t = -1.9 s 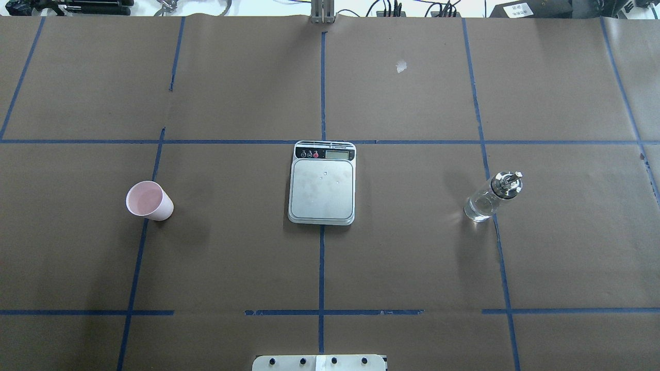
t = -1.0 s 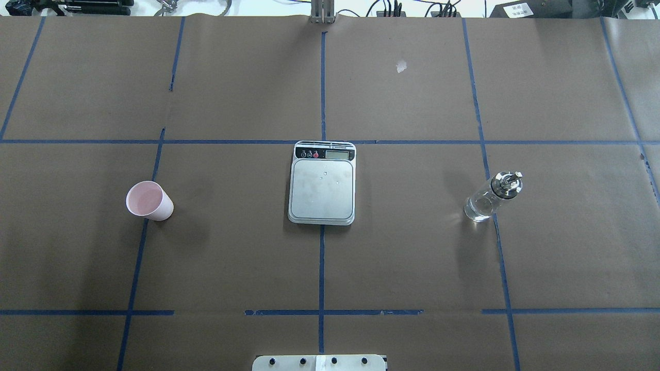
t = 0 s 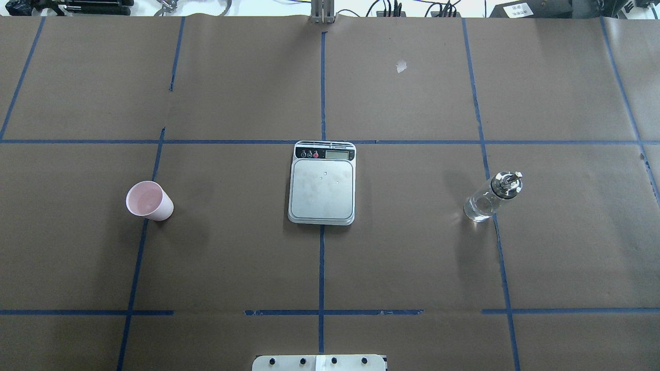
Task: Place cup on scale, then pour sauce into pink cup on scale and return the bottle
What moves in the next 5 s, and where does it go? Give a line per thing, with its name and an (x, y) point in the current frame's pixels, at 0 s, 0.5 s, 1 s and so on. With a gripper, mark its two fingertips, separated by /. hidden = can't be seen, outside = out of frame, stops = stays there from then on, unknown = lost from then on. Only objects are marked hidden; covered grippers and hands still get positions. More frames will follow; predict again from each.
pink cup: (150, 201) (150, 201) (150, 201) (150, 201) (150, 201) (150, 201) (157, 198) (179, 188) (225, 182) (272, 176) (315, 170)
left gripper: outside (16, 105)/(18, 109) (59, 133)/(61, 137) (114, 173)/(117, 177) (128, 190)/(132, 195) (138, 193)/(135, 198) (144, 191)/(141, 196) (169, 179)/(166, 185) (220, 172)/(216, 176) (271, 164)/(267, 168) (318, 157)/(313, 161)

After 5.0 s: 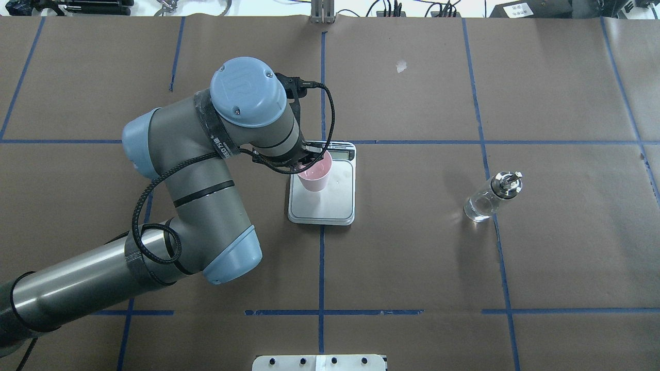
left gripper: (318, 157)/(312, 161) (321, 157)/(317, 160) (325, 158)/(321, 158) (282, 143)/(278, 144) (197, 114)/(193, 118) (115, 87)/(112, 93) outside outside outside outside outside
right gripper: outside outside outside outside outside (638, 84)/(619, 92) (574, 120)/(554, 127) (529, 172)/(515, 172) (492, 217)/(492, 210) (488, 230)/(508, 221) (485, 242)/(523, 231)

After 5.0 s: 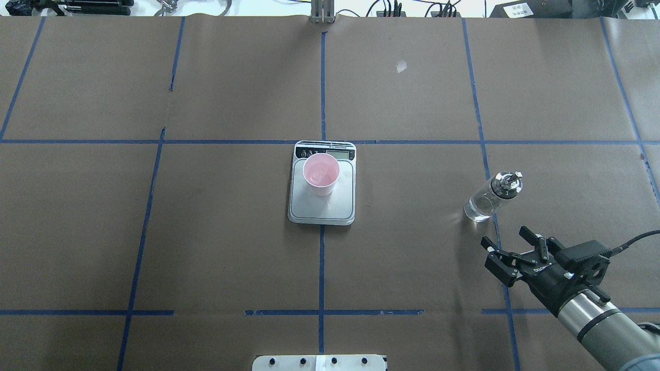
right gripper: (485, 242)/(523, 231) (487, 244)/(525, 230) (489, 245)/(527, 229) (490, 242)/(527, 225) (485, 231)/(523, 214) (485, 221)/(523, 204) (484, 212)/(522, 196) (475, 205)/(515, 192) (469, 198)/(508, 189) (468, 191)/(502, 188) (465, 183)/(500, 180)

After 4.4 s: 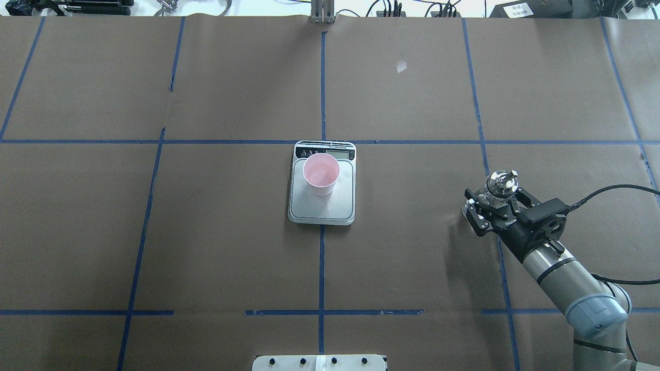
clear glass bottle with metal spout: (489, 196) (487, 188) (480, 177) (464, 160) (448, 143) (433, 130) (421, 124) (414, 128) (414, 127) (417, 123) (424, 132)
right gripper: (468, 193)/(502, 190) (466, 185)/(500, 182) (459, 174)/(494, 171) (446, 160)/(479, 155) (432, 145)/(464, 139) (418, 134)/(450, 127) (405, 132)/(437, 122) (398, 137)/(430, 122) (401, 137)/(428, 116) (405, 134)/(431, 109) (414, 142)/(436, 118)

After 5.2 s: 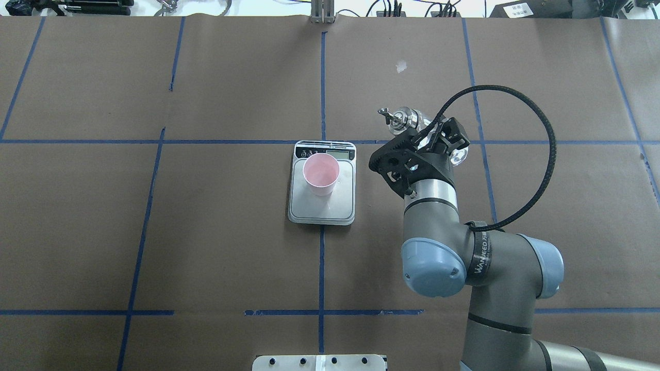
clear glass bottle with metal spout: (427, 136) (419, 145) (410, 151) (399, 150) (391, 149) (387, 146) (388, 140) (389, 135) (393, 133) stops
right gripper: (419, 146)/(438, 122) (416, 156)/(430, 127) (411, 162)/(420, 130) (402, 161)/(408, 129) (394, 159)/(398, 129) (389, 155)/(393, 125) (388, 150)/(391, 119) (388, 145)/(391, 114) stops

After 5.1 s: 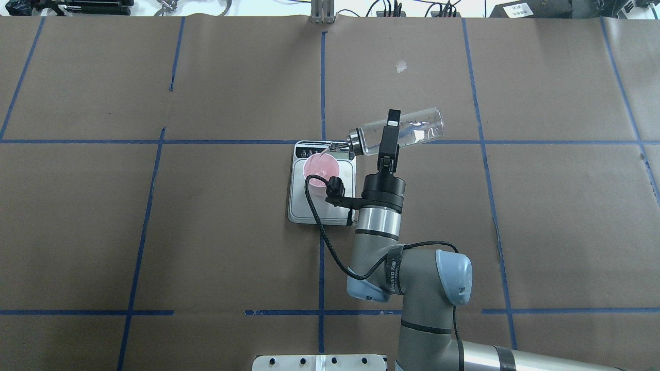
clear glass bottle with metal spout: (394, 132) (393, 132) (393, 132) (387, 141) (380, 153) (377, 163) (375, 173) (412, 170) (451, 167) (486, 167) (505, 169)
right gripper: (391, 143)/(394, 112) (391, 143)/(394, 112) (391, 143)/(395, 111) (390, 153)/(393, 121) (388, 165)/(390, 132) (374, 171)/(390, 145) (359, 176)/(391, 157) (393, 172)/(427, 162) (431, 167)/(465, 166) (466, 160)/(501, 169) (486, 162)/(519, 172)

